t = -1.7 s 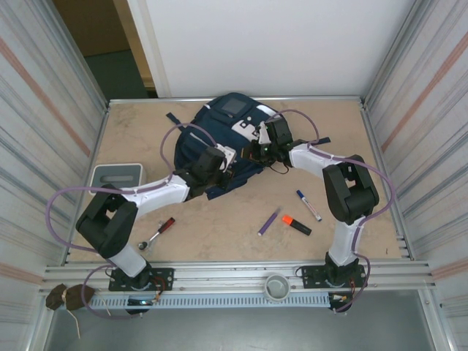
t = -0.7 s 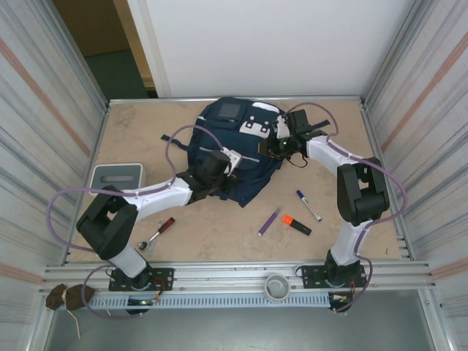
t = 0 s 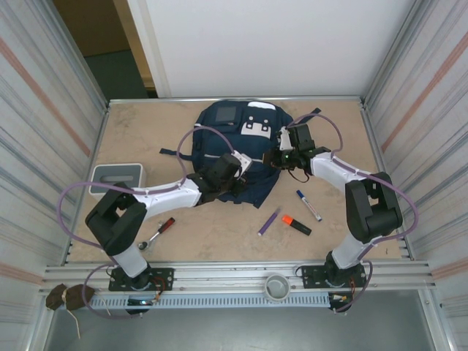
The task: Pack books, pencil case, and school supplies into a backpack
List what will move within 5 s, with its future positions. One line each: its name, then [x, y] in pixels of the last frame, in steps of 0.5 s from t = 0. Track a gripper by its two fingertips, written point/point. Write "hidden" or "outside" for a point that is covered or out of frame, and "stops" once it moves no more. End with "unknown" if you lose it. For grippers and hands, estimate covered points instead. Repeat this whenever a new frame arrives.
navy blue backpack: [240, 151] [236, 152] [232, 153] [227, 154] stops
left gripper: [246, 181]/[244, 184] [247, 181]/[244, 185] [247, 181]/[245, 185] [247, 181]/[245, 185] [230, 186]/[227, 190] [210, 181]/[208, 185] [223, 178]/[221, 182] [244, 176]/[243, 180] [248, 171]/[247, 174] [242, 164]/[241, 168] [238, 159]/[236, 164]
right gripper: [263, 156]/[263, 160] [262, 153]/[262, 157] [260, 149]/[261, 154] [259, 146]/[260, 151] [263, 146]/[263, 150] [263, 147]/[263, 151] [264, 146]/[264, 150] [265, 144]/[265, 147] [265, 143]/[265, 146] [266, 151]/[266, 155] [266, 164]/[266, 170]

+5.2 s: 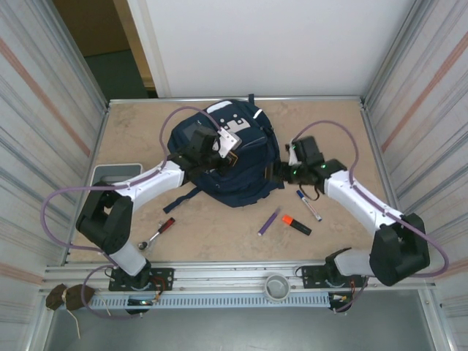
purple pen: [269, 222] [269, 222] [269, 222] [271, 220] [260, 195] [246, 164] [239, 151] [237, 151] stops
black highlighter with orange cap: [296, 224] [296, 224] [296, 224] [296, 224] [296, 224] [296, 224] [296, 225] [295, 226] [294, 226] [287, 226] [285, 219]
left gripper: [236, 157]/[234, 162] [236, 157]/[234, 162] [235, 158]/[233, 163] [235, 158]/[233, 162] [235, 152]/[233, 156] [235, 145]/[233, 149] stops
right gripper: [266, 170]/[266, 175] [252, 209]/[258, 213] [256, 222]/[268, 225] [266, 224]/[272, 225] [257, 196]/[262, 197] [243, 160]/[249, 163] [245, 161]/[253, 165] [258, 186]/[269, 189] [270, 211]/[285, 214] [279, 225]/[290, 226] [281, 221]/[290, 222]

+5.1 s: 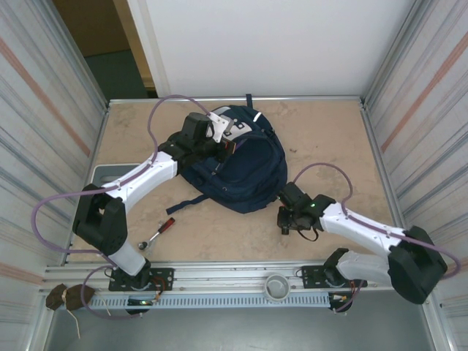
black highlighter with orange cap: [285, 218] [256, 167] [248, 164] [240, 160] [234, 157] stops
white marker with blue cap: hidden [309, 205] [309, 205] [309, 205] [308, 206] [305, 208] [300, 205] [281, 187] [251, 166] [239, 158] [239, 159]
right gripper: [281, 220]/[290, 221] [252, 167]/[260, 170] [267, 170]/[276, 174] [282, 173]/[293, 177] [294, 178]/[307, 183] [296, 193]/[307, 197] [298, 197]/[304, 198] [280, 179]/[286, 181] [253, 157]/[258, 160] [247, 149]/[254, 155] [270, 150]/[280, 162]

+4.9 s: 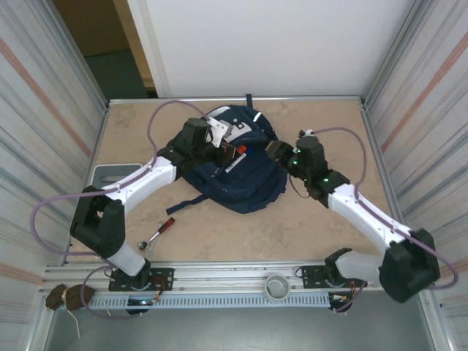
navy blue backpack: [233, 159] [233, 159] [233, 157] [235, 156] [241, 156] stops
left gripper: [235, 150]/[233, 154] [231, 154]/[244, 168] [221, 147]/[231, 164] [216, 144]/[225, 163] [231, 151]/[237, 172] [231, 152]/[237, 172] [232, 152]/[238, 171] [233, 153]/[239, 171] [233, 153]/[239, 171] [232, 152]/[238, 170] [227, 151]/[235, 169]
right gripper: [268, 147]/[280, 161] [274, 160]/[282, 169] [271, 165]/[280, 171] [271, 165]/[279, 169] [276, 156]/[282, 161] [263, 175]/[270, 180] [250, 184]/[257, 192] [241, 190]/[248, 199] [241, 189]/[248, 198] [244, 193]/[248, 197] [248, 195]/[252, 199]

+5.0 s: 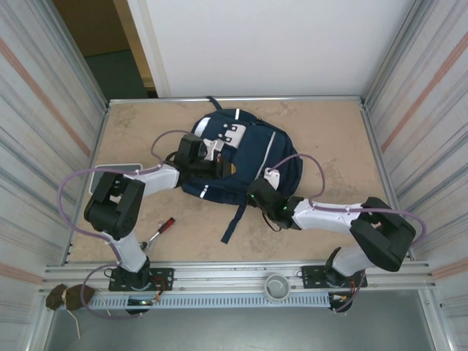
navy blue backpack: [242, 157] [241, 157] [239, 158] [238, 159] [237, 159] [235, 160] [235, 161] [235, 163] [234, 164] stops
left gripper: [227, 151]/[235, 169] [224, 151]/[232, 169] [219, 143]/[226, 162] [228, 155]/[233, 170] [238, 166]/[239, 178] [247, 178]/[246, 186] [246, 177]/[246, 188] [245, 176]/[246, 190] [249, 181]/[250, 195] [245, 184]/[245, 191] [245, 183]/[245, 190]
right gripper: [248, 195]/[252, 199] [262, 191]/[264, 197] [260, 190]/[264, 199] [260, 189]/[265, 197] [260, 187]/[267, 195] [260, 186]/[268, 193] [264, 183]/[272, 189] [268, 180]/[276, 186] [266, 180]/[275, 185] stops

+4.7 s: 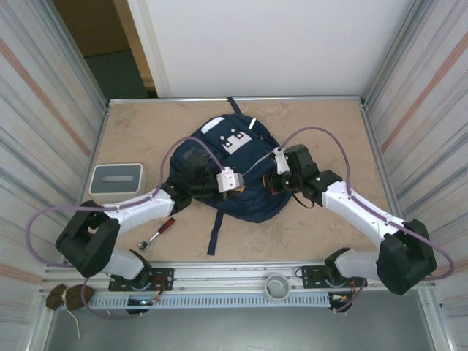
navy blue backpack: [232, 167] [232, 167] [232, 167] [233, 169] [232, 170] [231, 170] [230, 174] stops
left gripper: [244, 185]/[244, 189] [247, 182]/[246, 190] [250, 180]/[249, 192] [241, 182]/[242, 188] [234, 181]/[235, 186] [230, 177]/[234, 190] [235, 173]/[240, 194] [243, 184]/[243, 189] [239, 183]/[240, 186] stops
right gripper: [264, 181]/[273, 187] [263, 181]/[271, 187] [262, 181]/[270, 187] [263, 181]/[272, 187] [268, 179]/[276, 185] [271, 177]/[279, 183] [263, 183]/[272, 189] [257, 188]/[266, 195] [264, 182]/[273, 188] [266, 178]/[276, 182] [267, 175]/[278, 178]

